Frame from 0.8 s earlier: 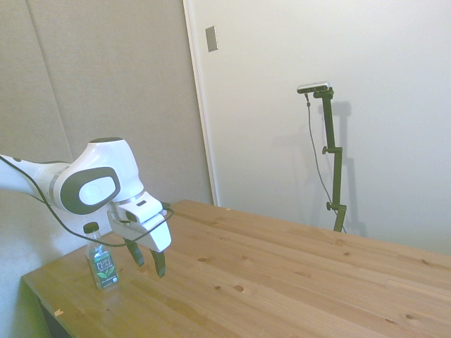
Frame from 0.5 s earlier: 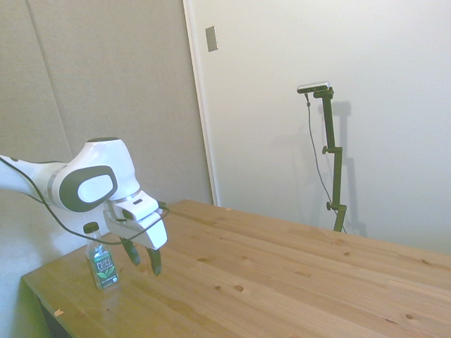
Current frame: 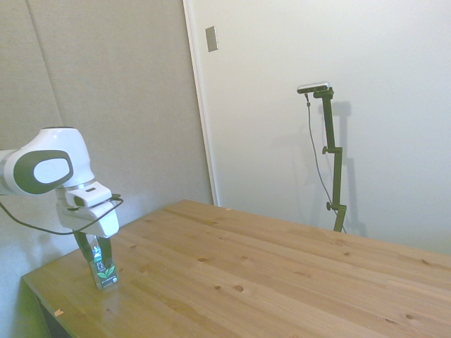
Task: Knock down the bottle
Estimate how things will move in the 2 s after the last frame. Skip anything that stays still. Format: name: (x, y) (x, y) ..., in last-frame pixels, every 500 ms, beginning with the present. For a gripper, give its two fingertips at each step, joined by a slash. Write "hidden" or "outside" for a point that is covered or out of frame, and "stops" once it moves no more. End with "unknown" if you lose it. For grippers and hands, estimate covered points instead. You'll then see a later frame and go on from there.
clear tea bottle with dark cap: (101, 258) (101, 258) (101, 258) (101, 258) (109, 254)
robot gripper: (90, 261)/(108, 268) (70, 251)/(78, 256) (75, 246)/(79, 250) (79, 240)/(81, 243) (102, 228)/(104, 230)

